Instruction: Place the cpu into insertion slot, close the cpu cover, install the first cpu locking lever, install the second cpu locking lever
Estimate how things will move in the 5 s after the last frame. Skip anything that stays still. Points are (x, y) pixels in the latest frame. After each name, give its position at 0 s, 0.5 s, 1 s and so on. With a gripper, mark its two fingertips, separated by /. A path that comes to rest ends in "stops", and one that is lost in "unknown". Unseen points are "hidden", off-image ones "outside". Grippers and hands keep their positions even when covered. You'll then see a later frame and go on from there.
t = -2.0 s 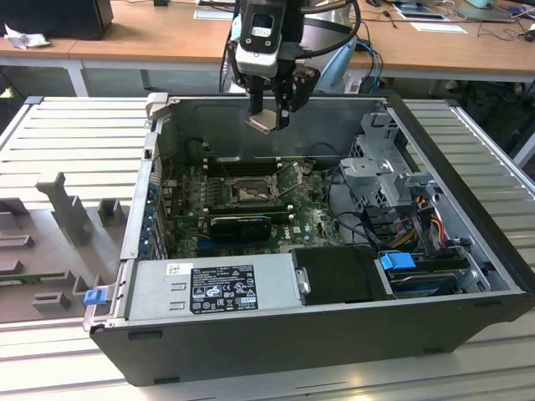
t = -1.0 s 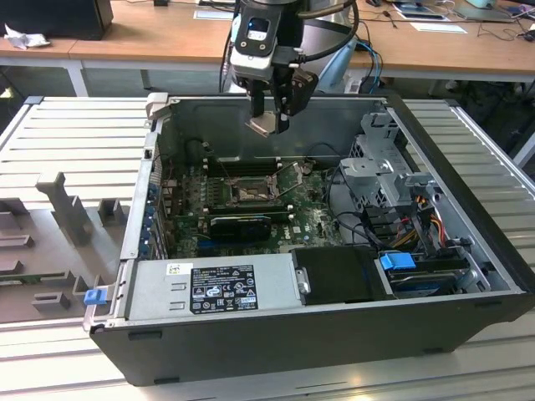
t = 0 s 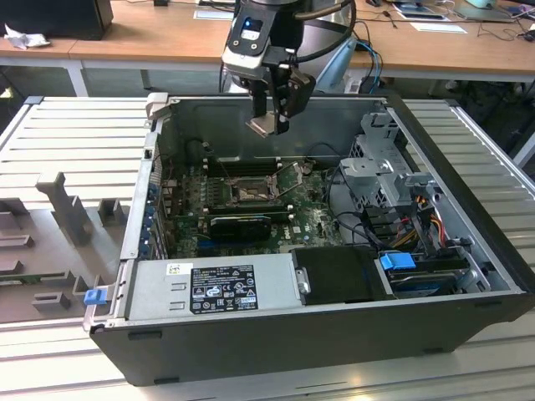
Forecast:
silver cpu chip: (265, 124) (265, 125) (265, 126) (265, 127) (265, 127) (265, 128) (265, 130) (265, 131) stops
gripper: (279, 133)/(261, 119) (279, 134)/(263, 119) (278, 136)/(263, 120) (278, 137)/(263, 121) (278, 137)/(263, 122) (278, 138)/(265, 122) (277, 139)/(266, 123) (277, 141)/(266, 125) (276, 142)/(266, 126) stops

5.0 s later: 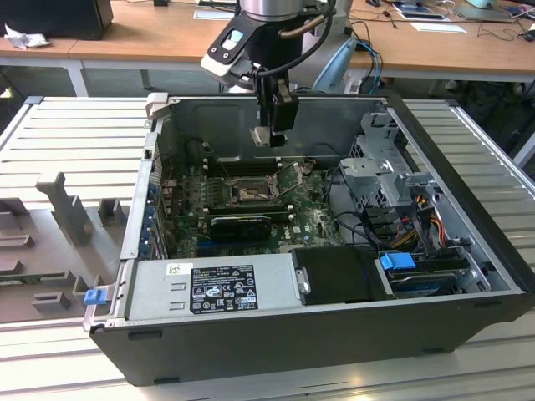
silver cpu chip: (265, 135) (265, 136) (265, 137) (264, 139) (264, 141) (264, 142) (264, 145) (264, 147) (263, 150) (262, 155) (260, 160)
gripper: (275, 146)/(268, 129) (275, 147)/(267, 130) (275, 148)/(267, 131) (275, 149)/(267, 132) (274, 151)/(268, 134) (273, 153)/(268, 135) (273, 155)/(267, 138) (273, 157)/(267, 139) (273, 159)/(267, 142) (270, 168)/(266, 151) (267, 171)/(264, 154)

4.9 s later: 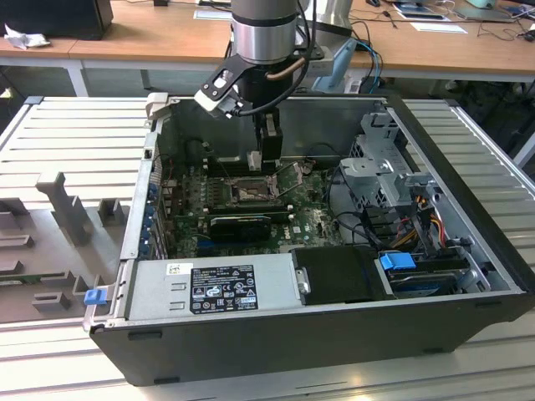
silver cpu chip: (260, 160) (259, 162) (257, 164) (255, 166) (254, 168) (253, 171) (252, 176) (252, 178) (252, 180) stops
gripper: (268, 171)/(264, 154) (267, 172)/(263, 155) (264, 175)/(260, 157) (262, 177)/(259, 159) (260, 179)/(257, 162) (259, 181)/(256, 164) (257, 187)/(255, 170) (257, 189)/(254, 172) (257, 190)/(254, 173) stops

